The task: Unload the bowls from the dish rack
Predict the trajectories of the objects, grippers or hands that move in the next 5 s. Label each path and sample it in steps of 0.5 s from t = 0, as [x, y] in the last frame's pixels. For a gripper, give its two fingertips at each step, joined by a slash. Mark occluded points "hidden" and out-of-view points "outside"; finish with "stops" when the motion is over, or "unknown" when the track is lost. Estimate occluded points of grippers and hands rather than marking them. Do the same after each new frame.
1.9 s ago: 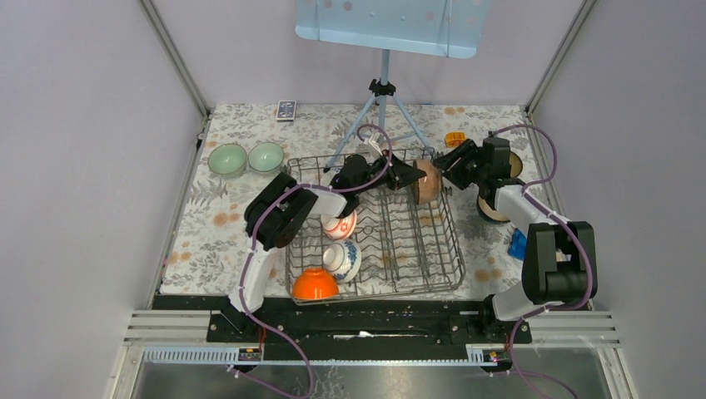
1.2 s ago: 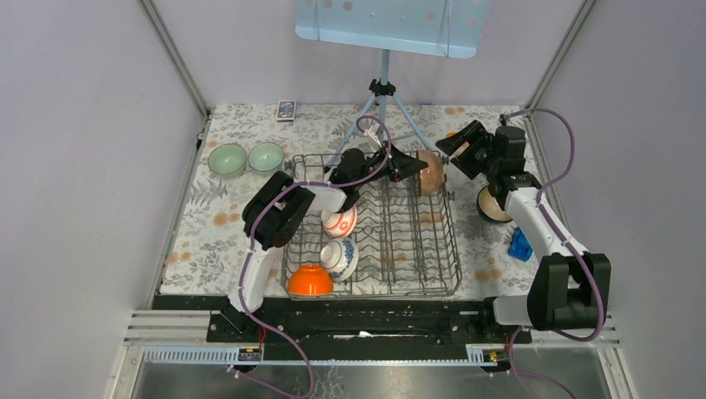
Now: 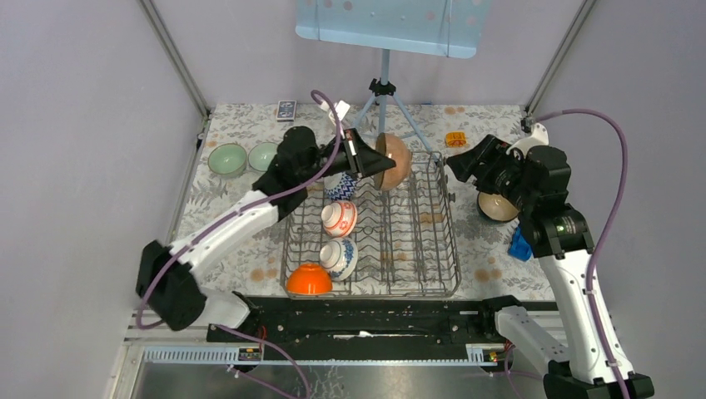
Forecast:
tan bowl: [392, 161] [373, 196] [370, 241] [376, 262] [375, 269] [373, 271] [373, 273] [373, 275] [372, 270] [373, 253] [378, 237]
robot's left gripper: [395, 161]/[395, 161] [376, 220]/[377, 221] [374, 275]/[374, 275] [365, 291]/[365, 291] [362, 295]/[362, 295] [360, 296]/[360, 297] [360, 299]/[360, 300] [360, 300]/[360, 300] [359, 299]/[359, 300] [366, 257]/[363, 297] [345, 225]/[374, 263]
robot's right gripper: [449, 159]/[470, 167] [433, 171]/[456, 174] [427, 181]/[454, 177] [413, 208]/[439, 197] [386, 243]/[407, 225] [379, 254]/[399, 236] [388, 255]/[401, 243] [388, 254]/[396, 246] [389, 253]/[391, 251] [391, 246]/[393, 243] [421, 201]/[424, 200]

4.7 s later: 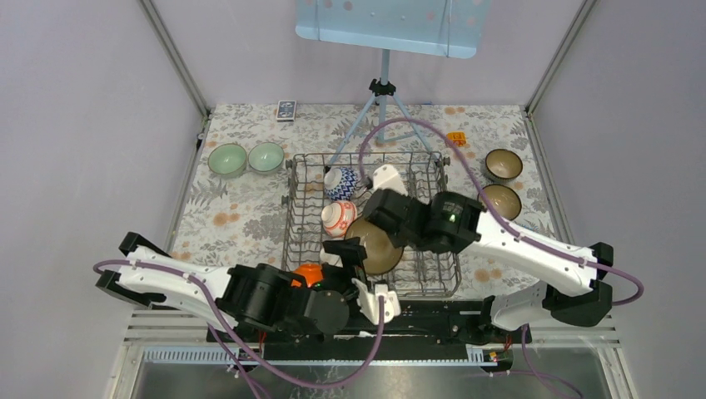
tan bowl: [374, 245] [382, 231] [390, 216] [393, 211] [391, 211] [390, 210] [388, 209] [385, 211] [362, 191] [293, 170] [245, 180]
robot's left gripper: [359, 240]/[370, 281] [329, 197]/[367, 209] [332, 196]/[367, 183] [328, 198]/[362, 187] [343, 213]/[377, 206] [352, 209]/[371, 207] [361, 209]/[367, 209] [363, 210]/[364, 210] [351, 205]/[351, 205] [261, 167]/[262, 167] [224, 222]/[224, 221]
robot's right gripper: [395, 227]/[398, 225] [424, 201]/[427, 200] [422, 206]/[425, 206] [418, 210]/[421, 210] [415, 212]/[418, 213] [414, 215]/[417, 216] [411, 215]/[414, 215] [409, 214]/[413, 215] [383, 195]/[416, 199] [392, 212]/[424, 207] [396, 228]/[425, 222]

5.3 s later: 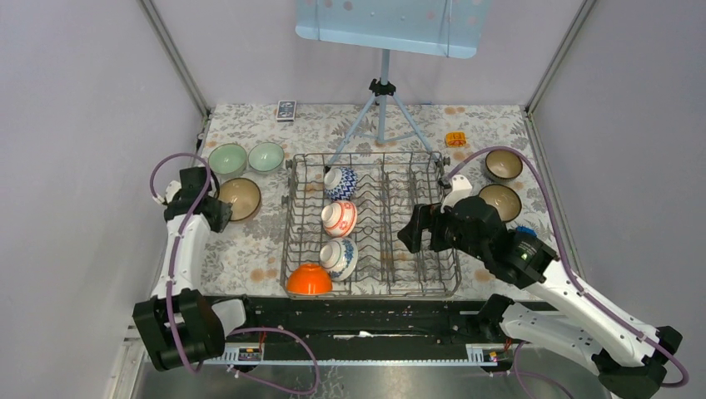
robot's left gripper: [227, 220]/[227, 219] [230, 225]/[230, 224] [231, 225]/[231, 225] [232, 222]/[232, 222] [230, 222]/[235, 212] [222, 217]/[233, 192] [253, 179]/[279, 160] [281, 180]/[312, 177] [298, 211]/[326, 211] [296, 221]/[323, 221] [295, 222]/[322, 222]
robot's right gripper: [399, 233]/[428, 227] [410, 226]/[440, 220] [418, 220]/[450, 216] [417, 220]/[449, 216] [417, 220]/[449, 216] [417, 221]/[449, 217] [413, 216]/[446, 212] [399, 215]/[429, 210] [360, 236]/[382, 235] [347, 249]/[366, 250] [379, 220]/[396, 224]

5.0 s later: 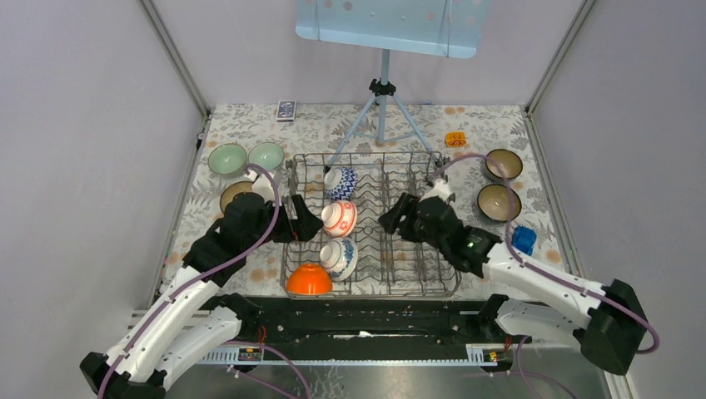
robot's right gripper: [380, 218]/[398, 223] [481, 185]/[499, 201] [504, 193]/[515, 210] [504, 199]/[512, 216] [471, 185]/[486, 200] [373, 229]/[394, 229] [494, 179]/[509, 200] [498, 195]/[508, 215] [500, 202]/[507, 216] [508, 189]/[517, 208] [508, 213]/[516, 228]

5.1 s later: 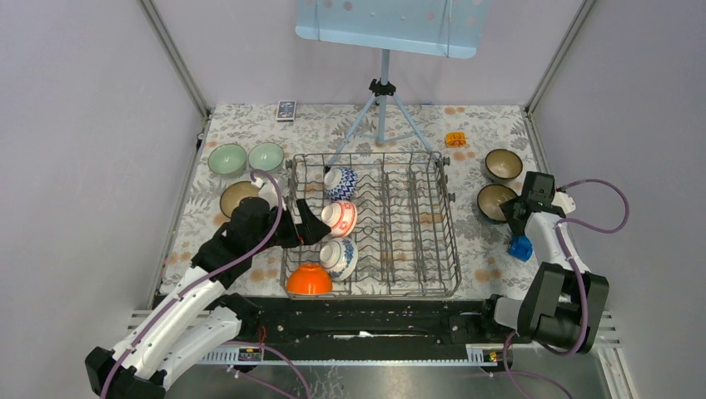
dark bowl with beige inside: [498, 204] [495, 203] [469, 179] [402, 183] [351, 210] [342, 211] [339, 209] [330, 213] [281, 187] [241, 182] [237, 189]
robot's left gripper: [305, 231]/[330, 228] [305, 231]/[330, 228] [301, 225]/[327, 222] [288, 187]/[318, 183] [309, 205]/[339, 209] [311, 210]/[327, 212] [312, 214]/[321, 214] [310, 212]/[311, 212] [249, 186]/[249, 186] [218, 198]/[218, 198] [221, 204]/[221, 204]
robot's right gripper: [507, 212]/[514, 227] [505, 218]/[508, 223] [504, 207]/[504, 207] [408, 185]/[408, 185] [374, 202]/[374, 202] [362, 203]/[362, 203] [362, 201]/[362, 201] [343, 203]/[366, 196] [374, 203]/[408, 193] [393, 232]/[422, 221] [398, 229]/[427, 219]

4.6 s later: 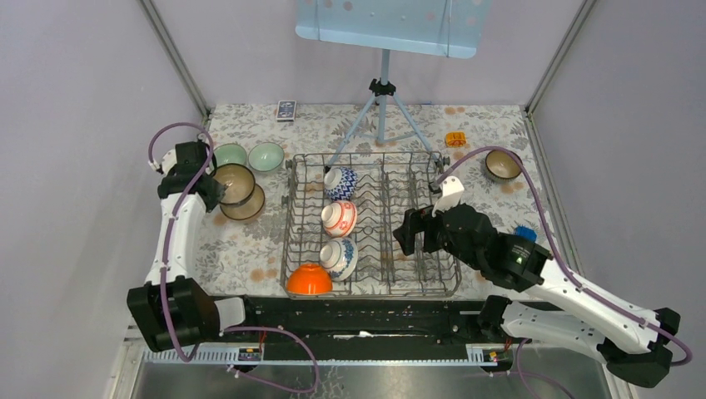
dark bowl with beige inside: [233, 184] [238, 191] [241, 196] stops
robot's left gripper: [216, 200]/[217, 200] [223, 207]/[223, 206] [228, 213]/[228, 213] [227, 214]/[229, 211] [226, 213]/[233, 203] [224, 212]/[237, 193] [222, 215]/[238, 192] [221, 208]/[229, 197] [225, 210]/[227, 208] [226, 212]/[228, 210] [211, 206]/[220, 194]

